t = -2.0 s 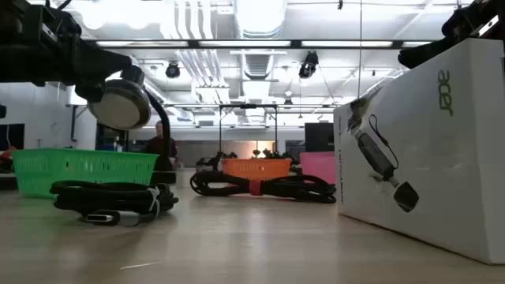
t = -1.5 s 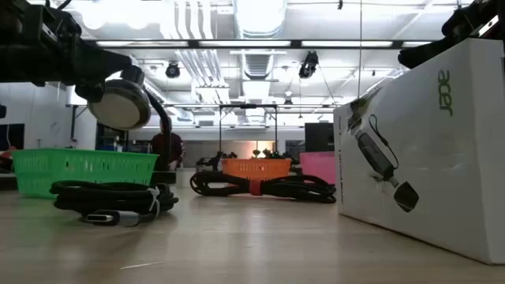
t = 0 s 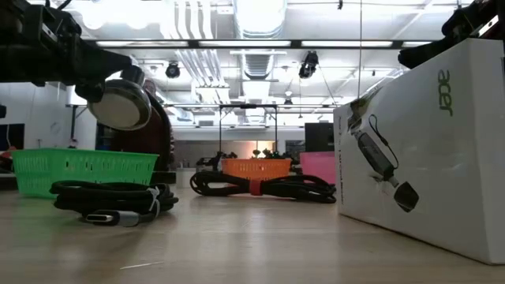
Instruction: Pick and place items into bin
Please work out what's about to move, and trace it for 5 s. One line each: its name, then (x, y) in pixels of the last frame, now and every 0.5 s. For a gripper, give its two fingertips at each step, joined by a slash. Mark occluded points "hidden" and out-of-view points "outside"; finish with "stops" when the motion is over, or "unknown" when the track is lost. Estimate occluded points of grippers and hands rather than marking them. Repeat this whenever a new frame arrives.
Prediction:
robot's left gripper: (128, 68)/(128, 68) (128, 68)/(128, 68) (128, 68)/(128, 68) (128, 68)/(128, 68) (128, 68)/(128, 68) (128, 68)/(128, 68) (128, 68)/(128, 68) (128, 68)/(128, 68) (129, 58)/(129, 58) (133, 49)/(133, 49) (138, 44)/(137, 37)
robot's right gripper: (398, 57)/(397, 58) (398, 57)/(397, 58) (398, 57)/(397, 58) (398, 57)/(397, 58) (398, 57)/(397, 58) (398, 57)/(397, 58) (398, 57)/(397, 58) (398, 57)/(397, 58) (395, 55)/(394, 55) (389, 52)/(388, 57) (396, 27)/(390, 41)

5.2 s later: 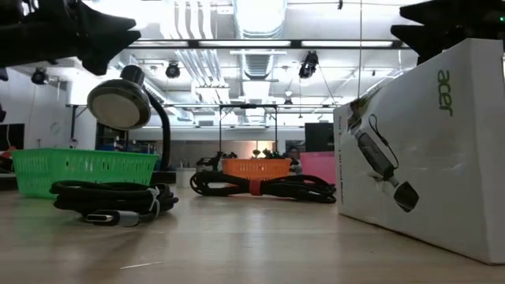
robot's left gripper: (141, 39)/(138, 30) (146, 36)/(142, 27) (146, 38)/(142, 29) (148, 47)/(144, 39) stops
robot's right gripper: (395, 15)/(388, 30) (364, 16)/(359, 30) (344, 28)/(346, 45) (362, 33)/(372, 50) (416, 24)/(430, 44) (451, 44)/(467, 59) (462, 79)/(475, 87) (473, 105)/(487, 108) (473, 126)/(489, 127) (489, 153)/(503, 151) outside

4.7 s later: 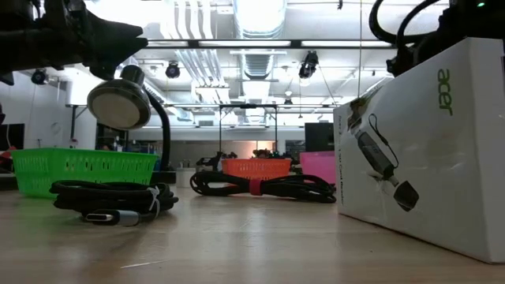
white Acer card reader box: hidden hidden hidden hidden (405, 96) (340, 74) (295, 87) (269, 102) (263, 118) (258, 134) (255, 144)
robot's right gripper: (496, 163)/outside outside outside (482, 148)/(483, 148) (395, 100)/(397, 100) (328, 66)/(330, 65) (285, 88)/(286, 87) (260, 93)/(261, 93) (254, 96)/(254, 95) (251, 130)/(251, 129) (252, 148)/(252, 147)

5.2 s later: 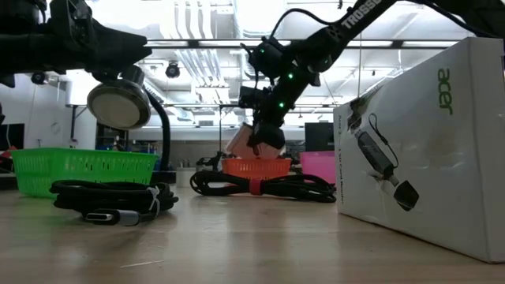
white Acer card reader box: (255, 147) (256, 145) (258, 146) (257, 152) (255, 158) (254, 164) stops
robot's right gripper: (249, 145)/(249, 143) (250, 142)/(250, 140) (253, 144)/(253, 142) (254, 144)/(254, 141) (254, 146)/(254, 139) (253, 115)/(254, 107) (245, 52)/(251, 52) (246, 14)/(252, 28) (279, 3)/(294, 31) (320, 2)/(346, 38) (349, 22)/(381, 53)

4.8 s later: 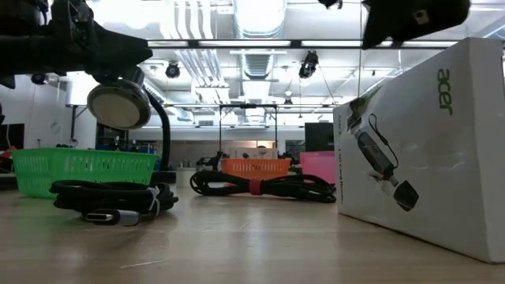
white Acer card reader box: (423, 151) (423, 151) (423, 151) (423, 151) (423, 151) (421, 152) (418, 153) (355, 121) (293, 90) (258, 94) (254, 104)
robot's right gripper: (337, 12)/(368, 48) (355, 55)/(389, 82) (369, 76)/(400, 93) (372, 101)/(403, 113) (372, 106)/(403, 119) (392, 138)/(419, 147) (410, 144)/(419, 148) (353, 109)/(355, 110) (274, 62)/(275, 62) (265, 95)/(265, 94) (258, 105)/(258, 105)

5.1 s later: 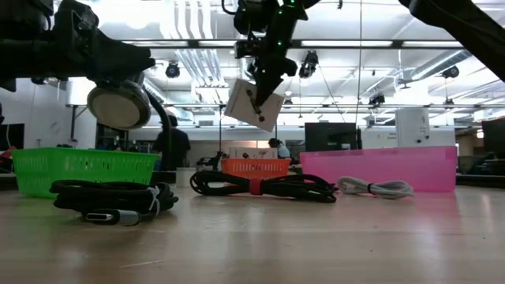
white Acer card reader box: (254, 106) (256, 112) (258, 123) (259, 133) (260, 144) (256, 156) (254, 164) stops
robot's right gripper: (258, 105)/(258, 105) (261, 112)/(260, 112) (257, 130)/(257, 129) (265, 141)/(264, 141) (264, 144)/(263, 143) (262, 142)/(260, 140) (250, 120)/(250, 118) (261, 89)/(260, 90) (277, 98)/(275, 100) (281, 136)/(278, 137) (279, 160)/(276, 160)

